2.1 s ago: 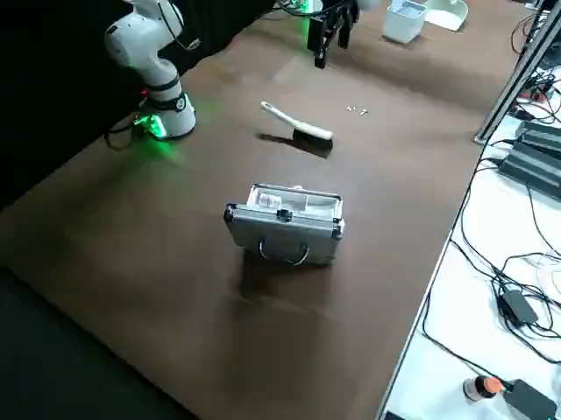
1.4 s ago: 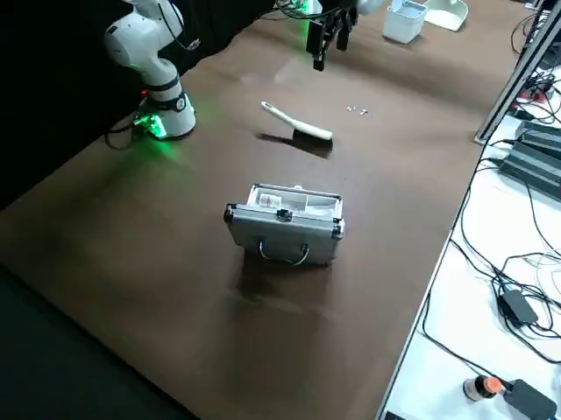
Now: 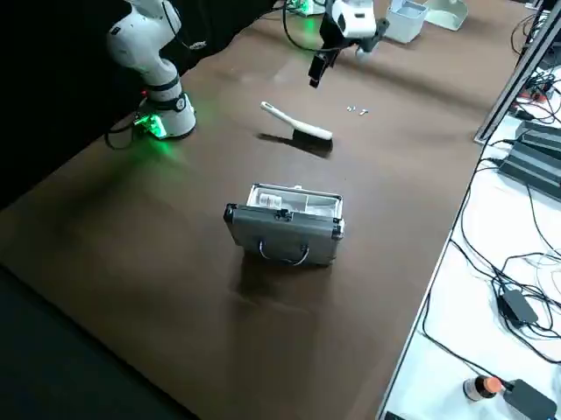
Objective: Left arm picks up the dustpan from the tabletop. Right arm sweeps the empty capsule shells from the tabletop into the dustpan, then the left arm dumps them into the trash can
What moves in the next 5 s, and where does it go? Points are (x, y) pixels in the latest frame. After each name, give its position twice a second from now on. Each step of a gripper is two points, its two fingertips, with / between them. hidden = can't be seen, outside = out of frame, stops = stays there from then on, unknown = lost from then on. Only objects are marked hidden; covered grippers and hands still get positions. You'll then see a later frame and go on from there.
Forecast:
robot's right gripper: (313, 87)/(327, 68) (297, 104)/(310, 86) (292, 103)/(302, 86) (292, 113)/(301, 96) (285, 120)/(293, 105) (284, 123)/(291, 110) (283, 123)/(289, 113) (282, 123)/(287, 113) stops

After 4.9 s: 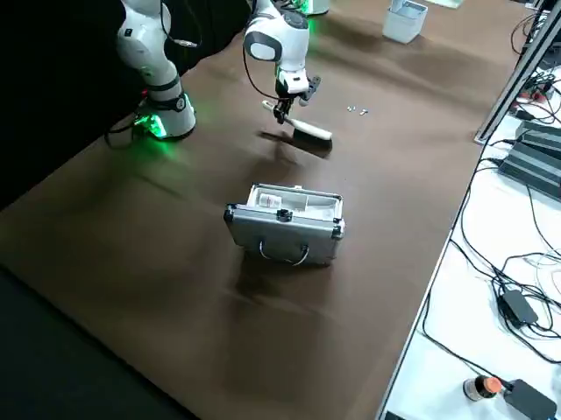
white hand brush with black bristles: (302, 126) (302, 126) (302, 127) (302, 127) (304, 126) (305, 125) (312, 122) (328, 116) (338, 110) (342, 104) (347, 103)
pale green dustpan: (443, 0) (420, 16) (402, 40) (388, 59) (381, 69) (375, 78) (372, 85) stops
robot's left gripper: outside outside (427, 12)/(420, 10) (403, 35)/(396, 32) (395, 46)/(389, 44) (396, 53)/(389, 50) (397, 55)/(390, 52) (399, 55)/(392, 53) stops
robot's right gripper: (281, 123)/(285, 117) (281, 123)/(285, 117) (281, 124)/(285, 119) (282, 124)/(286, 119) (283, 123)/(286, 119) (283, 123)/(286, 119) (291, 121)/(294, 117) (309, 108)/(313, 104) (319, 106)/(323, 104) (325, 95)/(329, 92) (329, 96)/(333, 93)

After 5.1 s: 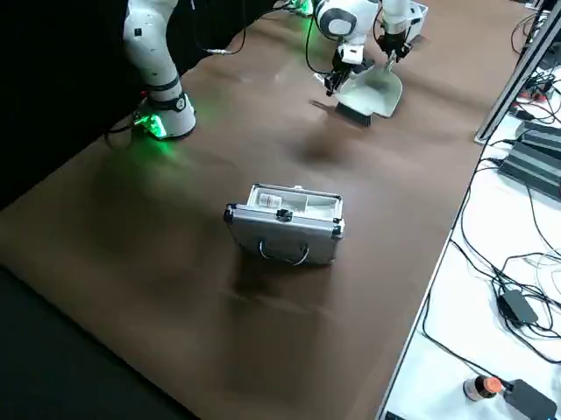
white hand brush with black bristles: (347, 102) (350, 100) (353, 98) (355, 95) (356, 92) (358, 89) (361, 87) (363, 85) (365, 80) (367, 76) (370, 75)
robot's right gripper: (329, 95)/(333, 93) (331, 94)/(335, 91) (334, 92)/(338, 90) (337, 89)/(340, 87) (337, 87)/(341, 84) (339, 78)/(343, 76) (342, 76)/(346, 73) (344, 78)/(347, 75) (345, 77)/(349, 73) (346, 71)/(350, 68) (350, 63)/(354, 59)

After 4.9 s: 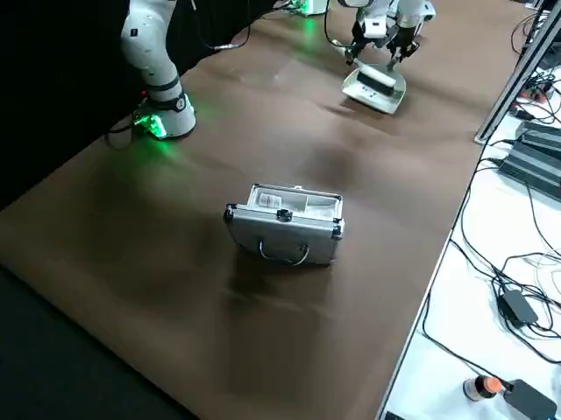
white hand brush with black bristles: (369, 73) (373, 81) (368, 91) (347, 105) (326, 119) (317, 122) stops
pale green dustpan: (375, 86) (392, 69) (402, 60) hidden hidden hidden hidden hidden hidden hidden hidden
robot's left gripper: (402, 58)/(395, 56) (410, 53)/(403, 50) (434, 29)/(426, 26) outside outside outside outside outside outside outside outside
robot's right gripper: (349, 64)/(352, 61) (356, 62)/(360, 58) (351, 87)/(356, 83) (326, 114)/(331, 109) (307, 119)/(311, 114) (297, 116)/(300, 111) (296, 109)/(300, 105) (297, 115)/(301, 111) stops

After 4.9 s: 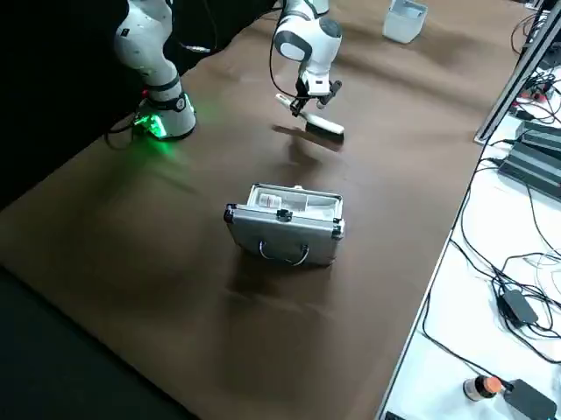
robot's right gripper: (295, 116)/(299, 111) (294, 118)/(302, 109) (322, 100)/(334, 88) (351, 91)/(362, 75) (352, 76)/(366, 59) (342, 42)/(358, 24) (337, 24)/(354, 6) (330, 23)/(348, 6) (326, 20)/(344, 2) stops

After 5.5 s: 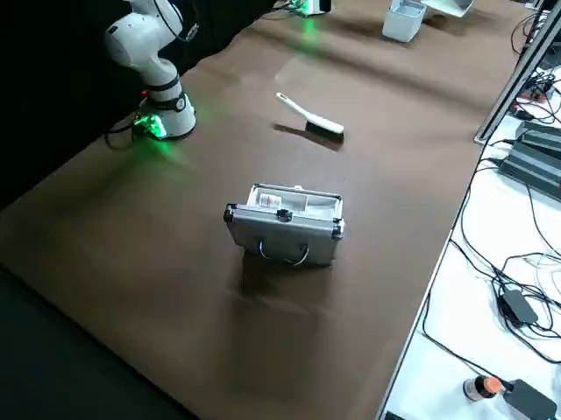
pale green dustpan: (449, 2) (447, 5) (446, 8) (444, 10) stops
robot's right gripper: (327, 10)/outside (326, 11)/outside (326, 11)/outside (325, 11)/outside (325, 11)/outside (323, 13)/outside (307, 24)/(331, 6) (299, 26)/(325, 9) (296, 41)/(321, 23) (296, 52)/(321, 35) (312, 47)/(335, 29)

